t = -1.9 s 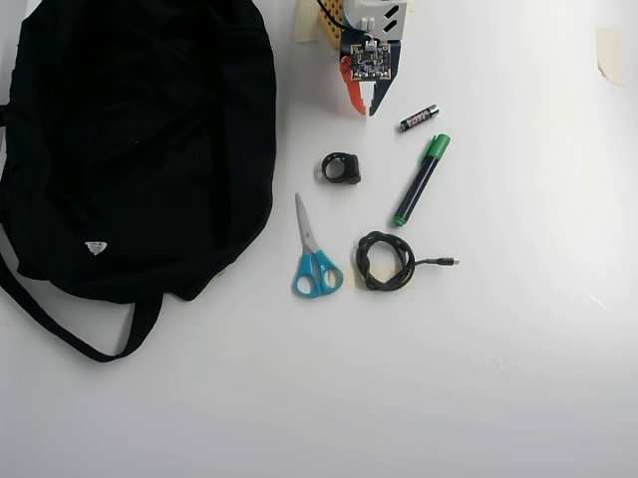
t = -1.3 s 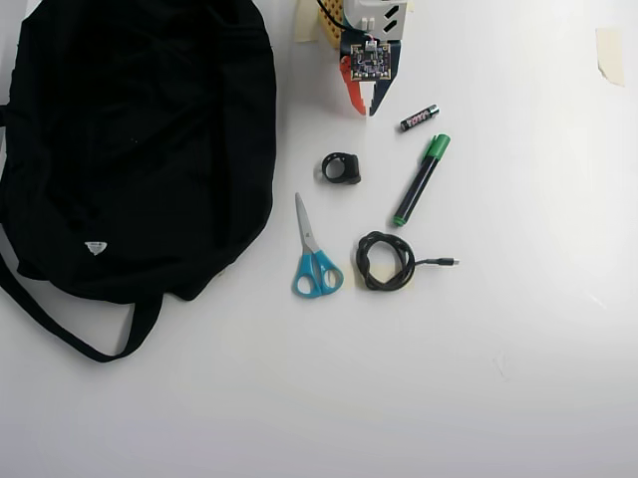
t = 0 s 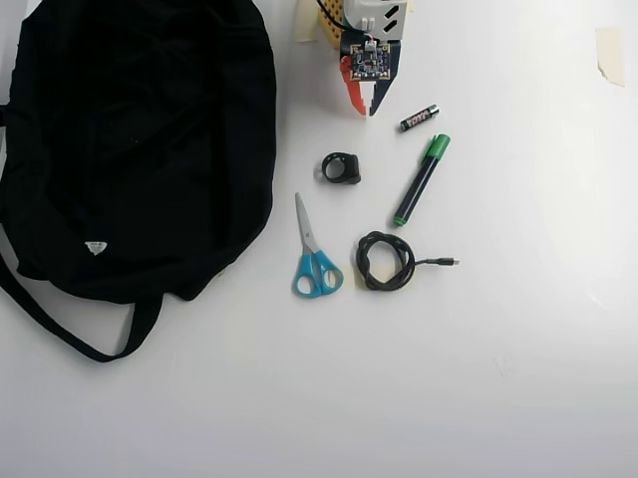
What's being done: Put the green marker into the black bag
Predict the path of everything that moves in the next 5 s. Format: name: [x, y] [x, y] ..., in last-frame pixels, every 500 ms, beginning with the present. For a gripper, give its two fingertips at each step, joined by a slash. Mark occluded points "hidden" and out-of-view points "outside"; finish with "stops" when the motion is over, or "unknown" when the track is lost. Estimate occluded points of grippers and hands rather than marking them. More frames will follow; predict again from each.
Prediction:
gripper: [379, 117]/[379, 117] [382, 131]/[382, 131] [393, 162]/[393, 162] [406, 197]/[406, 197] [413, 240]/[413, 240] [414, 267]/[414, 267] [395, 221]/[395, 221] [402, 164]/[402, 164] [404, 164]/[404, 164] [424, 160]/[424, 160] [448, 148]/[448, 148]

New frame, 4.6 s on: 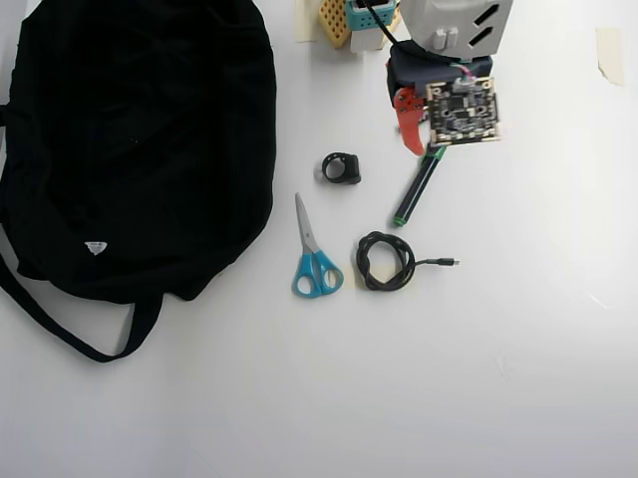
green marker: [422, 180] [422, 180] [422, 180] [422, 180] [422, 180] [422, 180] [422, 181] [424, 183] [425, 183] [424, 174] [432, 147]
gripper: [429, 159]/[429, 159] [447, 142]/[447, 142] [444, 121]/[444, 121] [452, 143]/[440, 152] [460, 165]/[436, 182] [454, 176]/[430, 192] [453, 181]/[429, 196] [450, 183]/[426, 197] [449, 183]/[443, 186] [447, 172]/[441, 176] [447, 152]/[441, 157]

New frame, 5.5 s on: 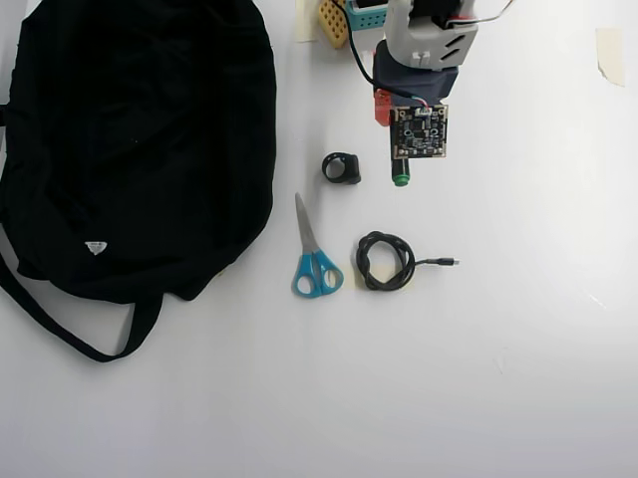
green marker: [398, 121] [319, 122] [240, 112] [161, 103] stops
gripper: [412, 133]/[406, 137] [344, 142]/[338, 144] [223, 116]/[217, 113] [185, 121]/[164, 107] [335, 118]/[335, 118] [369, 109]/[369, 109] [375, 114]/[375, 114] stops

